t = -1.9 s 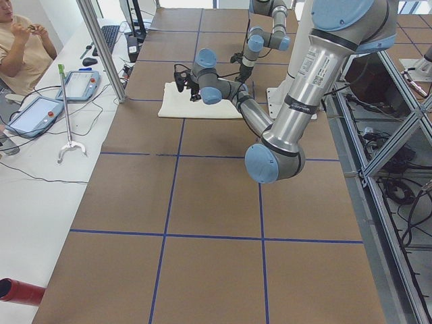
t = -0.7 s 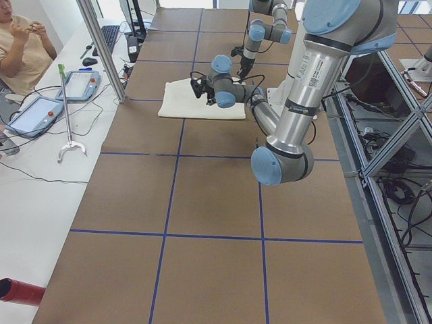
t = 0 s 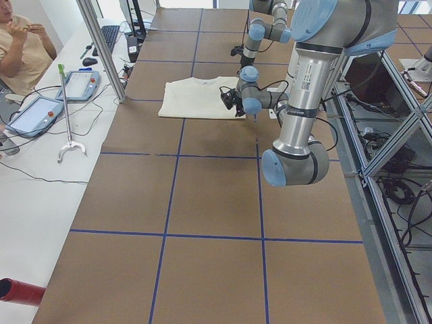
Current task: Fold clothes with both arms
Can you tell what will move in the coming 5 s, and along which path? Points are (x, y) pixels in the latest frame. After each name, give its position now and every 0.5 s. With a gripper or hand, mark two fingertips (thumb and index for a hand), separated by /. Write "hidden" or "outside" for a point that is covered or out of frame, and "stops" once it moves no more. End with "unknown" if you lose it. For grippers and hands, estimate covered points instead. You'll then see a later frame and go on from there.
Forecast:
cream cloth shirt: (203, 99) (203, 98) (203, 98) (204, 97) (209, 97) (214, 96) (211, 96) (208, 96) stops
robot's left gripper: (236, 116)/(232, 108) (239, 119)/(235, 113) (241, 119)/(238, 115) (242, 112)/(242, 112) (254, 95)/(254, 95) (237, 86)/(237, 85) (216, 93)/(216, 93) (199, 98)/(199, 98) (186, 98)/(186, 97) (188, 109)/(188, 102) (192, 114)/(192, 114)
robot's right gripper: (240, 82)/(240, 82) (240, 82)/(240, 82) (240, 82)/(240, 82) (241, 82)/(241, 81) (252, 70)/(253, 70) (233, 65)/(234, 65) (217, 71)/(217, 71) (207, 76)/(208, 76) (201, 79)/(201, 79) stops

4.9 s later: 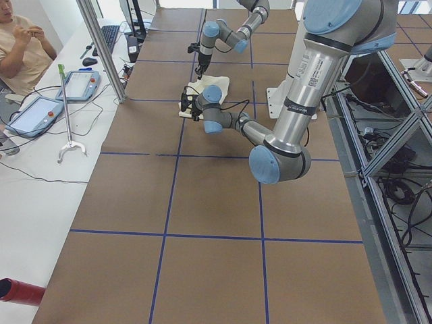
human hand on the left: (30, 30)/(26, 27) (31, 30)/(27, 28) (31, 30)/(29, 29) (32, 31)/(28, 29) (32, 31)/(27, 29) (31, 31)/(25, 28) (14, 20)/(10, 17) (12, 18)/(9, 14) stops
robot's left gripper: (192, 113)/(192, 113) (195, 112)/(195, 112) (213, 110)/(213, 110) (225, 108)/(225, 108) (222, 105)/(222, 105) (211, 101)/(211, 100) (211, 103)/(211, 103) (219, 110)/(219, 110) (224, 114)/(224, 114) (222, 108)/(222, 108) (212, 135)/(212, 135)
robot's right gripper: (199, 79)/(200, 79) (199, 79)/(199, 79) (199, 79)/(199, 79) (198, 80)/(199, 80) (195, 78)/(196, 77) (188, 73)/(194, 71) (188, 73)/(196, 70) (188, 73)/(196, 70) (188, 72)/(196, 69) (189, 64)/(197, 61) (196, 44)/(201, 41)

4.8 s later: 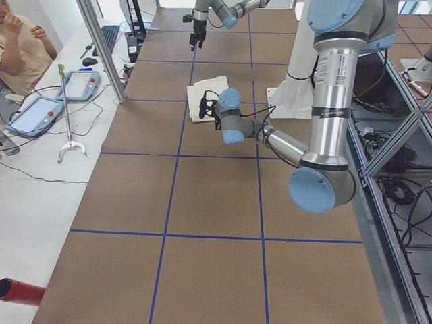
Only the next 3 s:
human hand on the left: (13, 18)/(9, 14) (10, 17)/(6, 13) (7, 16)/(5, 11) (6, 15)/(9, 9) stops
robot's left gripper: (217, 120)/(217, 120) (201, 164)/(201, 164) (180, 191)/(182, 187) (202, 212)/(207, 190) (198, 209)/(205, 187) (196, 198)/(204, 177) (198, 195)/(206, 174)
robot's right gripper: (193, 53)/(200, 50) (198, 30)/(201, 26) (202, 11)/(203, 6) (213, 10)/(213, 4) (214, 14)/(213, 8) stops

